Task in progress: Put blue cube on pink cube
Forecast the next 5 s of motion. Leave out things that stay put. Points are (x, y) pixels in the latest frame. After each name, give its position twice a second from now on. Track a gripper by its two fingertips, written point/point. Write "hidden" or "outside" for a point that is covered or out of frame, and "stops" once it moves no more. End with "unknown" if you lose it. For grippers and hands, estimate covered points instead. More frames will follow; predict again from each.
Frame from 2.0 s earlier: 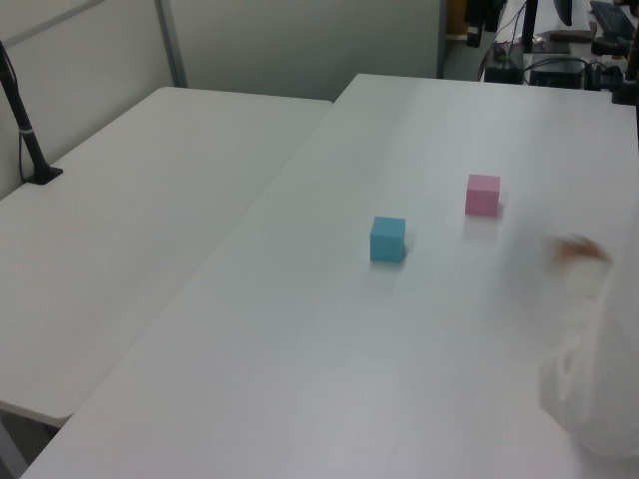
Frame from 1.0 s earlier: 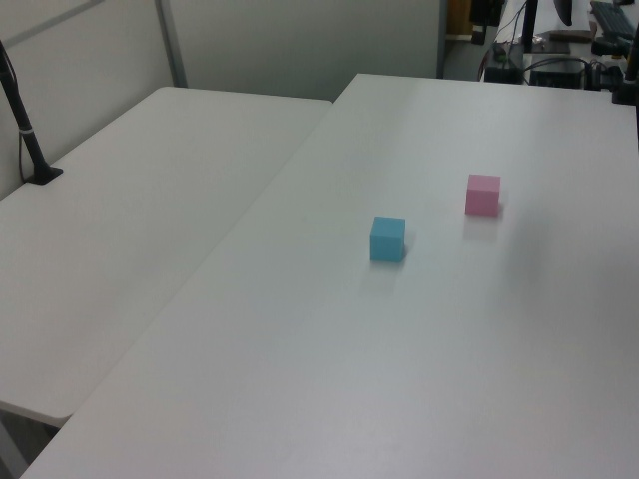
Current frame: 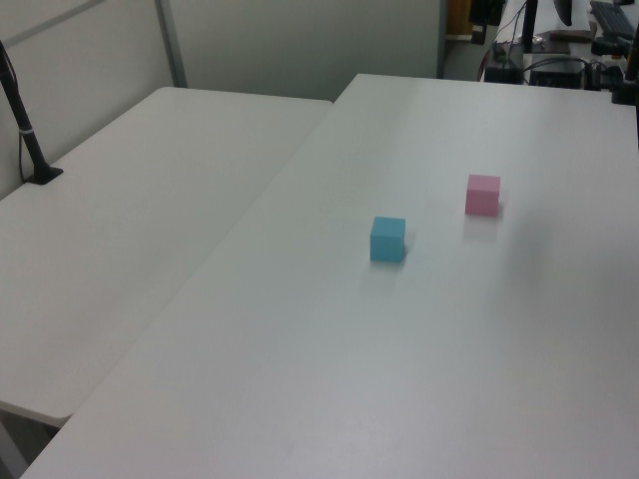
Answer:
blue cube: (387, 239) (387, 239) (387, 239) (387, 239) (387, 239) (387, 239) (387, 239) (387, 239) (387, 239) (387, 239) (392, 222)
gripper: (493, 27)/(478, 45) (493, 27)/(478, 45) (493, 27)/(478, 45) (495, 29)/(480, 47) (499, 37)/(485, 55) (458, 91)/(448, 112) (425, 131)/(416, 153) (404, 183)/(397, 207) (395, 210)/(388, 235) (397, 217)/(390, 242) (390, 230)/(385, 247)

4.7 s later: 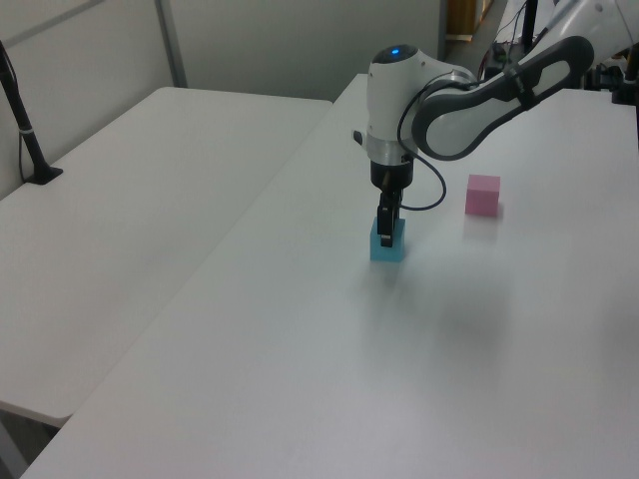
blue cube: (387, 239) (396, 207) (415, 166) (449, 122) (473, 114) (482, 134) (485, 152) (484, 167) stops
gripper: (394, 223)/(387, 246) (388, 222)/(382, 237) (431, 148)/(422, 162) (452, 111)/(445, 124) (480, 98)/(476, 110) (488, 127)/(483, 139) (488, 143)/(483, 155) (490, 158)/(486, 172) (491, 154)/(486, 173) (495, 148)/(488, 170) (497, 77)/(476, 95)

